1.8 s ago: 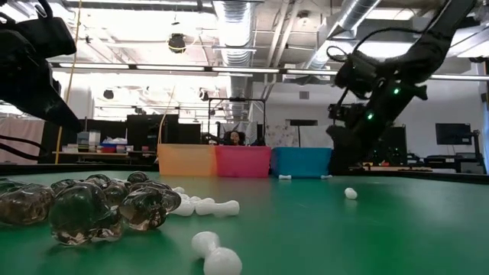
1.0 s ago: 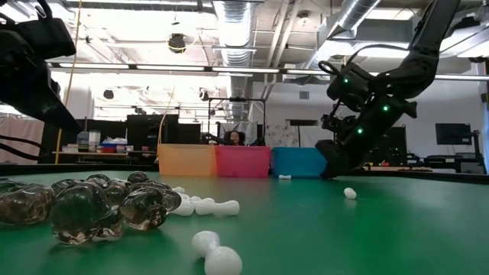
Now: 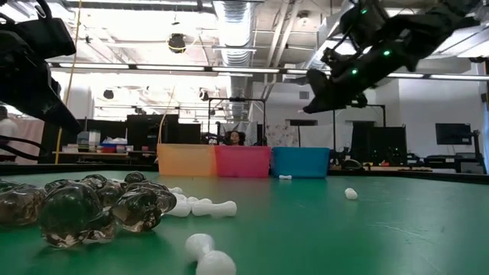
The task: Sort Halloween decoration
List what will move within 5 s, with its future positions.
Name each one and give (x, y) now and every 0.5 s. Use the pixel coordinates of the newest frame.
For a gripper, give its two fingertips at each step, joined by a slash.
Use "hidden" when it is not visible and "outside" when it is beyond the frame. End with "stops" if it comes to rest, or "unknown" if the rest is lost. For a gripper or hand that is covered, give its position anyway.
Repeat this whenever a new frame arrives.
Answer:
robot's right gripper: (307, 110)/(308, 111) (293, 115)/(300, 118) (270, 135)/(277, 134) (273, 163)/(279, 161) (283, 180)/(289, 179) (288, 184)/(288, 184) (278, 128)/(278, 128) (299, 123)/(304, 124) (290, 118)/(293, 128) (344, 102)/(331, 110) (365, 198)/(344, 194)

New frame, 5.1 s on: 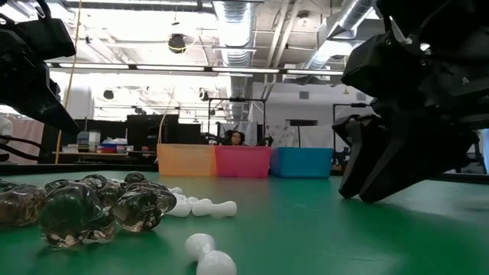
white toy bone: hidden hidden hidden hidden hidden hidden hidden (316, 183) (272, 180) (260, 179) (253, 178)
robot's right gripper: (365, 209)/(344, 204) (411, 160)/(401, 171) outside outside outside outside outside (322, 91)/(323, 91) (255, 76)/(256, 77) (236, 134)/(236, 134) (240, 159)/(241, 159)

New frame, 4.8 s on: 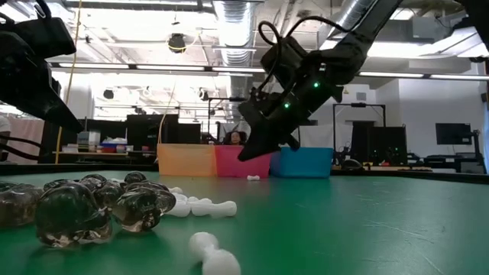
robot's left gripper: (82, 127)/(80, 126) (82, 128)/(79, 126) (82, 127)/(79, 125) (85, 121)/(80, 118) (94, 88)/(86, 80) (97, 72)/(89, 64) (93, 73)/(84, 64) (89, 47)/(76, 35) (94, 50)/(84, 40) (100, 51)/(94, 41) (94, 51)/(86, 41)
robot's right gripper: (239, 156)/(239, 156) (240, 155)/(240, 155) (274, 104)/(275, 106) (299, 92)/(300, 95) (295, 99)/(296, 103) (297, 101)/(298, 105) (297, 98)/(299, 105) (297, 99)/(300, 105) (297, 100)/(301, 107) (297, 99)/(301, 107) (298, 94)/(302, 104)

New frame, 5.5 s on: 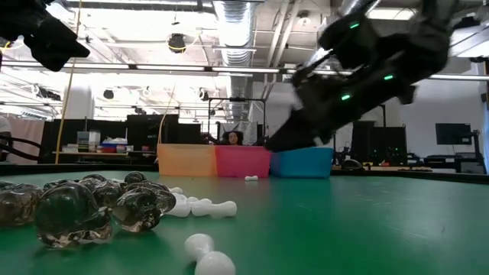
white toy bone: (251, 178) (251, 178) (251, 178) (239, 177) (233, 178) (231, 178) (231, 178) hidden (230, 167) (205, 173) (192, 176)
robot's left gripper: (88, 52)/(77, 40) (88, 53)/(77, 41) (88, 53)/(77, 41) (88, 53)/(77, 41) (88, 53)/(77, 41) (88, 53)/(77, 41) (85, 56)/(74, 45) (84, 61)/(73, 51) stops
robot's right gripper: (267, 145)/(272, 148) (240, 171)/(250, 172) (250, 198)/(256, 197) (242, 184)/(242, 184) (232, 132)/(232, 132) (244, 117)/(251, 121) (226, 161)/(242, 163) (227, 190)/(241, 189) (231, 177)/(233, 177) (236, 89)/(237, 89) (202, 133)/(210, 135)

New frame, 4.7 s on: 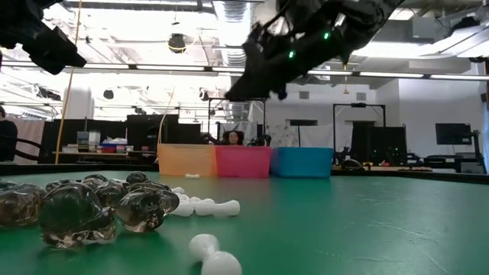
white toy bone: (192, 176) (192, 176) hidden (65, 165) (86, 167) (113, 170) (140, 172) (146, 173) stops
robot's left gripper: (84, 61)/(73, 52) (84, 63)/(73, 53) (83, 66)/(72, 57) (83, 66)/(72, 57) (83, 66)/(72, 57) (83, 66)/(72, 57) (82, 68)/(71, 60) (81, 72)/(70, 64) stops
robot's right gripper: (226, 96)/(229, 98) (187, 143)/(197, 145) (187, 176)/(196, 176) (192, 187)/(193, 187) (186, 162)/(186, 162) (181, 57)/(182, 60) (185, 66)/(187, 68) (151, 102)/(155, 103) (145, 135)/(145, 135) (143, 137)/(143, 138) (153, 27)/(154, 27)

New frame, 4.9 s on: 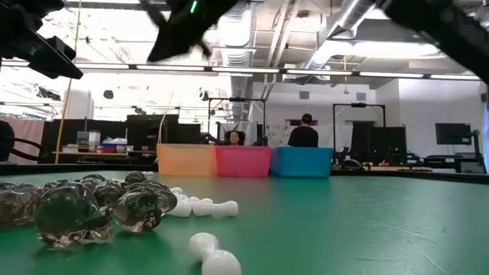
robot's left gripper: (81, 74)/(69, 67) (83, 73)/(72, 66) (106, 51)/(104, 43) outside outside (112, 3)/(112, 3) (115, 91)/(115, 91) (135, 136)/(135, 136) (132, 154)/(132, 154) (140, 168)/(140, 168) (151, 179)/(151, 179)
robot's right gripper: (148, 62)/(148, 62) outside outside outside outside outside outside outside outside stops

